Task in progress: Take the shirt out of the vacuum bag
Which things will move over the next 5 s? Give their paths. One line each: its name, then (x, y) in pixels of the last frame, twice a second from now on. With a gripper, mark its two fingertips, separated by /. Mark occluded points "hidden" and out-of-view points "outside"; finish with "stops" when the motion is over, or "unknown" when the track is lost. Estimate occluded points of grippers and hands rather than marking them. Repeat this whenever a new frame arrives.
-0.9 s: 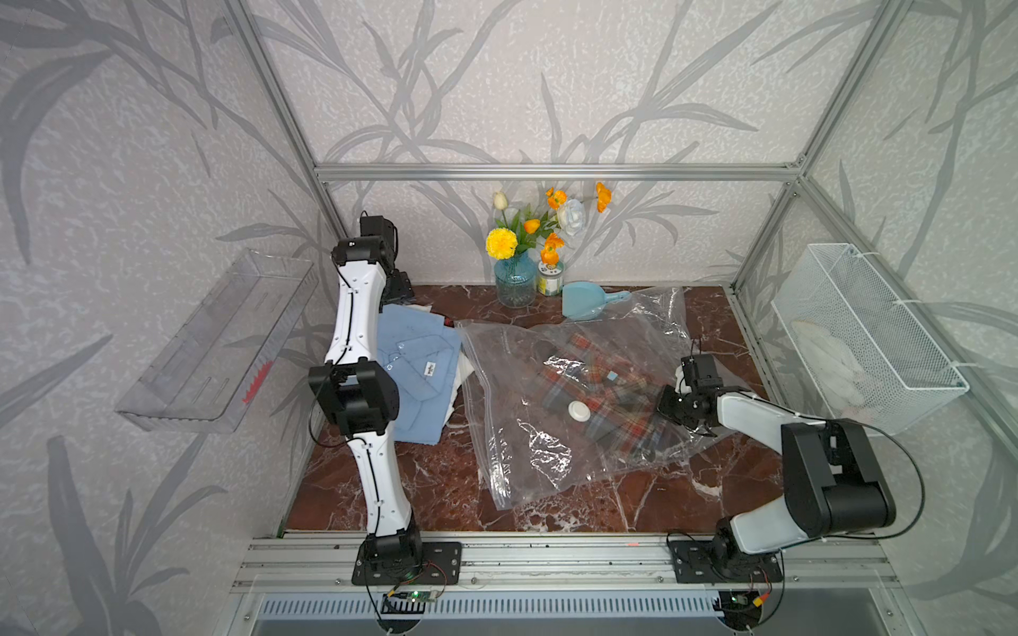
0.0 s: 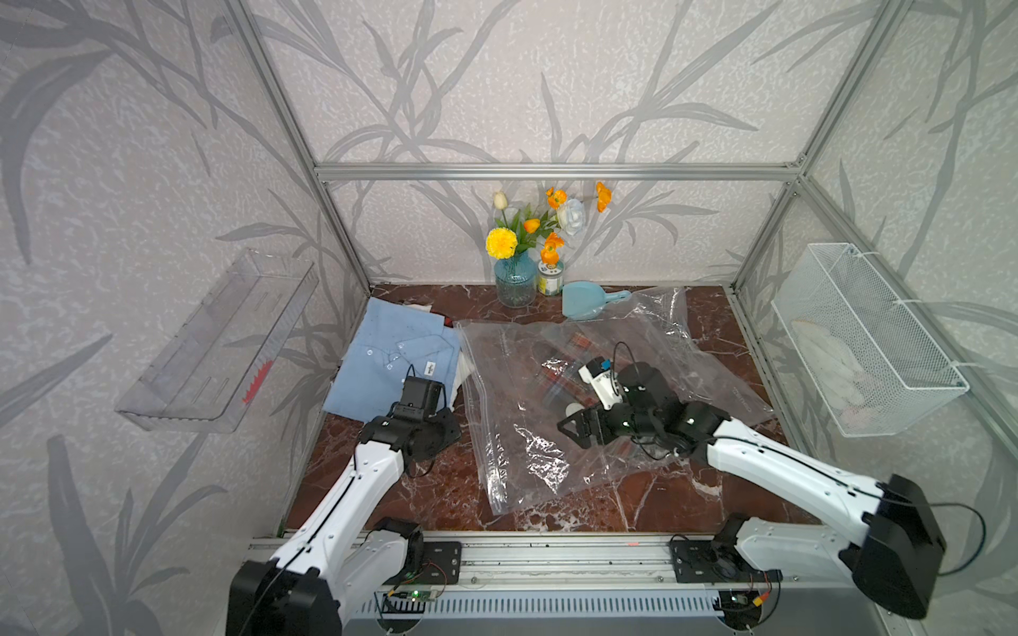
red plaid shirt: (603, 394) (603, 394) (603, 394) (603, 394) (606, 394) (607, 394) (607, 394) (605, 395) (598, 400) (576, 407) (536, 412)
left gripper: (456, 434)/(450, 442) (503, 417)/(498, 428) (519, 413)/(512, 426) (522, 413)/(515, 426) (530, 404)/(525, 415) (534, 395)/(531, 405) (537, 385)/(534, 395) (536, 374)/(533, 384) (524, 367)/(522, 376) (504, 370)/(502, 379) (479, 363)/(479, 373)
right gripper: (558, 426)/(582, 448) (511, 456)/(533, 474) (514, 448)/(525, 461) (523, 440)/(531, 452) (531, 434)/(541, 447) (531, 435)/(541, 447) (544, 430)/(563, 452) (601, 418)/(615, 436) (648, 411)/(653, 420) (667, 404)/(672, 411) (678, 395)/(683, 403)

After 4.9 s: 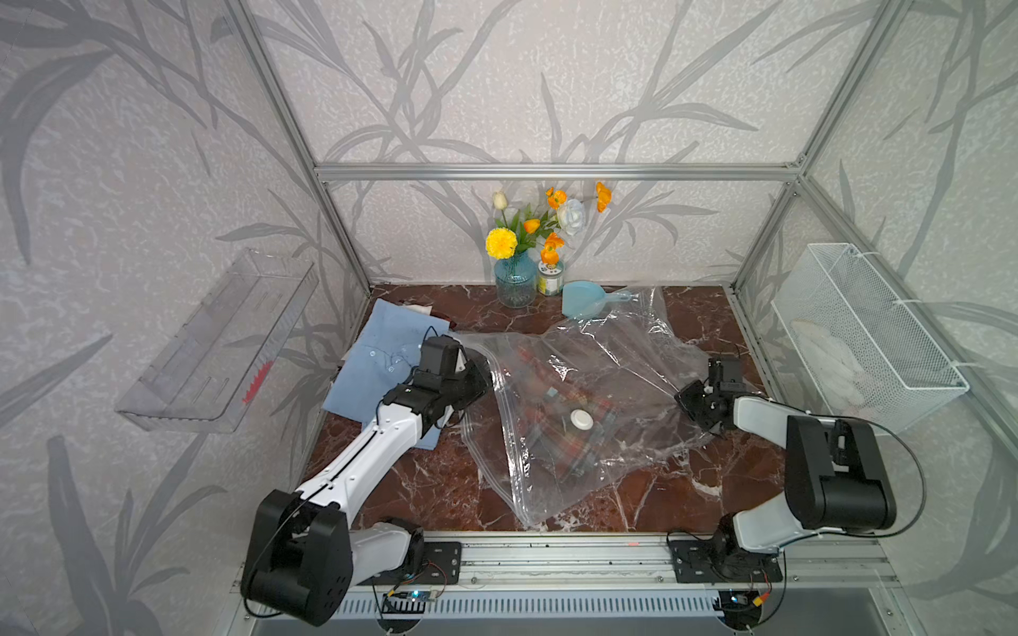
red plaid shirt: (544, 412) (503, 414) (451, 396) (424, 374) (404, 353) (404, 359) (404, 359) (404, 359) (406, 349) (408, 328) (409, 316)
clear plastic vacuum bag: (585, 402) (596, 401) (601, 387) (601, 381) (600, 378) (598, 388) stops
light blue folded shirt: (391, 374) (391, 374) (391, 374) (391, 374) (391, 374) (391, 374) (391, 374) (391, 374) (395, 364) (398, 343) (399, 331)
white folded garment: (415, 359) (415, 359) (415, 359) (415, 359) (415, 359) (415, 359) (415, 359) (415, 359) (414, 351) (412, 332) (410, 321)
left gripper: (488, 366)/(488, 375) (443, 354)/(443, 363) (411, 326)/(410, 335) (394, 300)/(393, 309) (380, 275)/(379, 285) (396, 234)/(409, 266) (426, 334)/(436, 370) (424, 375)/(425, 398) (427, 387)/(423, 402) (432, 357)/(427, 371) (413, 358)/(430, 366)
right gripper: (676, 396)/(681, 404) (688, 393)/(693, 401) (694, 388)/(699, 396) (697, 386)/(702, 394) (700, 385)/(705, 393) (684, 361)/(711, 393) (673, 350)/(692, 378) (670, 371)/(688, 399) (666, 382)/(683, 410) (664, 378)/(681, 404) (662, 377)/(673, 402)

